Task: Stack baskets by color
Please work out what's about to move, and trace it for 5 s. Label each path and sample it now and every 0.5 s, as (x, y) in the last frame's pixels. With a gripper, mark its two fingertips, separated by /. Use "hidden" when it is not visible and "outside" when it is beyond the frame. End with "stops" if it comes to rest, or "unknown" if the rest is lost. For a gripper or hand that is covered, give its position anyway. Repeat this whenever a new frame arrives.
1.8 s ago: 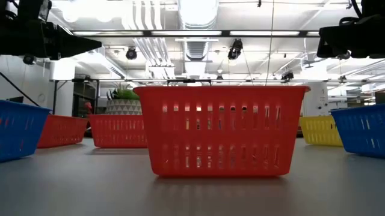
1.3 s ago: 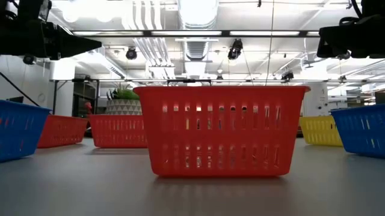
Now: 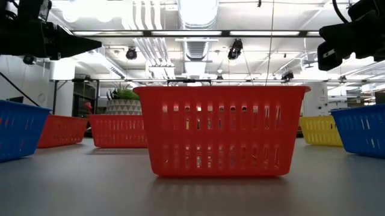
robot's left gripper: (101, 48)/(101, 48) (99, 33)/(99, 33) outside outside outside outside outside outside outside stops
robot's right gripper: (321, 44)/(321, 44) (317, 45)/(317, 46) (310, 24)/(310, 24) (295, 35)/(295, 35) (275, 39)/(275, 39) (253, 48)/(253, 48) (276, 66)/(276, 66) (273, 72)/(266, 74) (276, 99)/(265, 98) (272, 113)/(260, 111) (269, 118)/(257, 116)

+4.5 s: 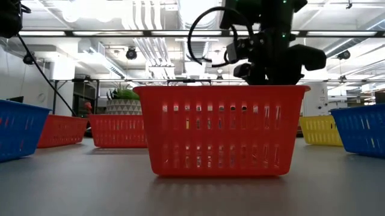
blue plastic basket: hidden hidden hidden hidden (247, 108) (251, 55) (297, 60) (343, 64) (370, 74) (369, 94) (369, 114)
robot's right gripper: (272, 113)/(260, 111) (269, 118)/(257, 116) (267, 128)/(259, 127) (263, 127)/(263, 127) (250, 93)/(250, 93) (265, 43)/(265, 43) outside outside outside outside outside

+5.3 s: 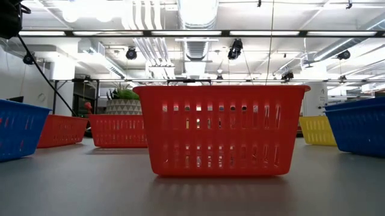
robot's left gripper: outside outside outside outside outside outside (208, 40)/(208, 40) (202, 58)/(202, 58) (210, 54)/(210, 54) (223, 74)/(223, 74) (197, 109)/(197, 109)
robot's right gripper: outside (328, 11)/(327, 11) (284, 9)/(284, 9) outside outside (297, 6)/(297, 6) (302, 14)/(302, 14) (301, 23)/(301, 23) (299, 49)/(299, 49) (298, 40)/(298, 40) (298, 41)/(298, 41)

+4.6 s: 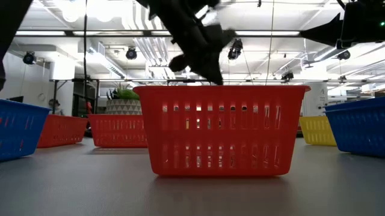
yellow plastic basket: hidden hidden hidden hidden hidden hidden (195, 114) (231, 88) (255, 77) (261, 82) (264, 91)
robot's left gripper: (218, 84)/(218, 84) (194, 110)/(194, 110) (185, 112)/(185, 112) (184, 112)/(190, 113) (182, 119)/(189, 120) (178, 127)/(184, 128) (192, 113)/(192, 113) (236, 77)/(236, 77) (252, 67)/(252, 67) (267, 78)/(267, 78) (267, 89)/(267, 89)
robot's right gripper: (298, 41)/(298, 41) (298, 41)/(298, 41) (298, 42)/(298, 42) (298, 42)/(298, 42) (298, 42)/(298, 42) (298, 42)/(298, 42) (298, 42)/(298, 42) (300, 23)/(300, 23) (303, 16)/(303, 16) (305, 12)/(305, 12) (305, 10)/(305, 10)

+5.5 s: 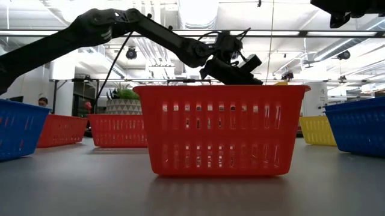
robot's left gripper: (266, 92)/(266, 92) (266, 92)/(266, 92) (265, 92)/(265, 92) (264, 92)/(266, 93) (259, 57)/(261, 58) (226, 15)/(228, 15) outside outside outside outside outside
robot's right gripper: (305, 10)/(305, 10) (305, 10)/(305, 10) (305, 9)/(305, 9) (305, 9)/(305, 9) (305, 11)/(305, 11) (296, 23)/(296, 23) (276, 39)/(276, 39) (239, 38)/(239, 38) (235, 75)/(235, 75) (236, 87)/(236, 87) (241, 107)/(241, 107)

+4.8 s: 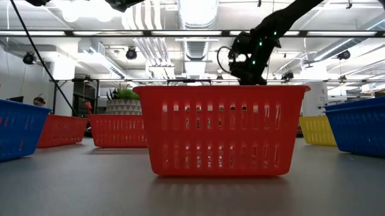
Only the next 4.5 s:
robot's left gripper: outside outside outside outside (164, 10)/(163, 5) (165, 47)/(165, 43) (146, 92)/(145, 90) (147, 107)/(143, 108) (146, 118)/(142, 121) (145, 119)/(145, 119)
robot's right gripper: (241, 98)/(241, 98) (238, 96)/(238, 96) (237, 52)/(237, 52) (250, 27)/(250, 27) (251, 43)/(251, 43) (267, 27)/(267, 27) (270, 21)/(270, 21) stops

